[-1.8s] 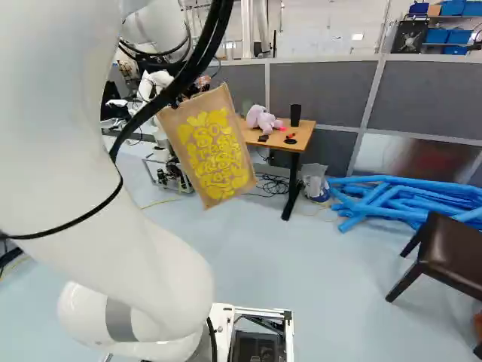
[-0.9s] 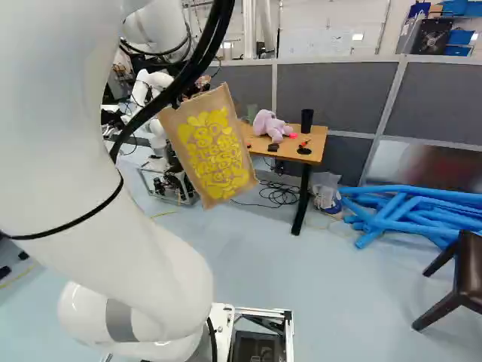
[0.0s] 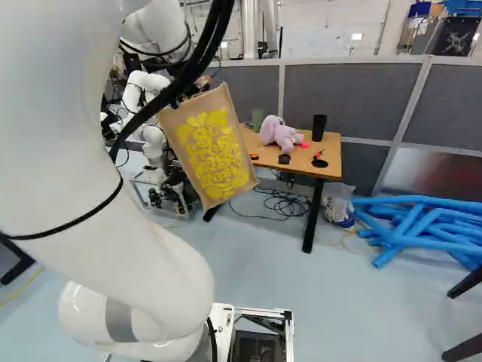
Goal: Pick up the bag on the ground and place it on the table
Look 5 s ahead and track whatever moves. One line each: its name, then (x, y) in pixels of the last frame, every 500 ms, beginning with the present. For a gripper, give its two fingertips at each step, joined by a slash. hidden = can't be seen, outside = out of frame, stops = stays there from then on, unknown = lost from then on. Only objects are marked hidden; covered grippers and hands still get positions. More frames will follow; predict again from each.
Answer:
brown paper bag with yellow print: (210, 147) (209, 147) (209, 147) (209, 146) (212, 145) (206, 146) (211, 146) (210, 147) (210, 149) (212, 157) (214, 165)
black gripper with orange fingertips: (197, 130)/(201, 128) (197, 130)/(201, 128) (197, 130)/(201, 128) (197, 130)/(201, 128) (197, 130)/(201, 128) (196, 130)/(200, 128) (197, 130)/(201, 128) (197, 131)/(202, 130) (198, 134)/(202, 133) (201, 142)/(205, 141) (203, 150)/(208, 149)

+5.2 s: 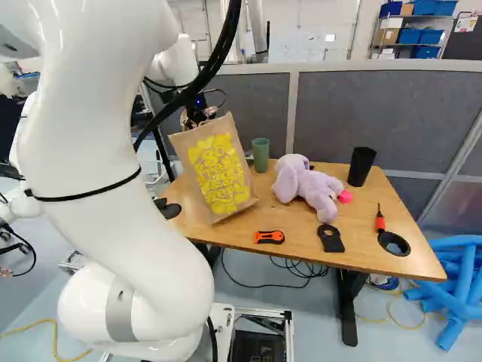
black gripper with orange fingertips: (204, 153)/(209, 152) (205, 158)/(210, 156) (206, 163)/(211, 161) (205, 163)/(212, 161) (197, 164)/(219, 158) (190, 164)/(224, 154) (189, 159)/(223, 150) (186, 153)/(222, 143) (183, 145)/(220, 135) (181, 137)/(219, 127) (181, 127)/(220, 118)

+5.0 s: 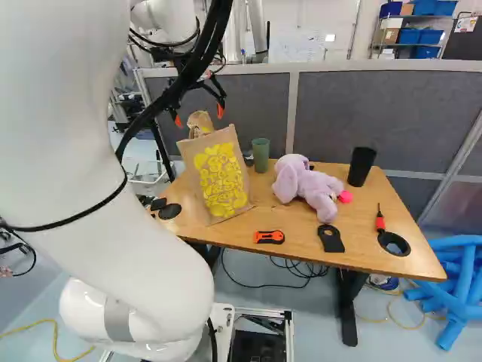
brown paper bag with yellow print: (217, 174) (217, 174) (217, 174) (218, 171) (220, 167) (224, 159) (227, 152) (231, 145) (234, 138) (236, 134) (236, 134)

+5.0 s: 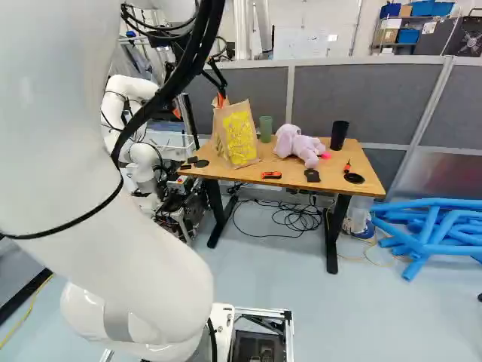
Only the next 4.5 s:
black gripper with orange fingertips: (179, 118)/(221, 109) (181, 121)/(222, 111) (183, 124)/(224, 113) (188, 131)/(227, 119) (195, 140)/(231, 127) (201, 149)/(235, 136) (205, 158)/(238, 145) (207, 170)/(240, 155) (207, 181)/(241, 163) (205, 190)/(241, 171)

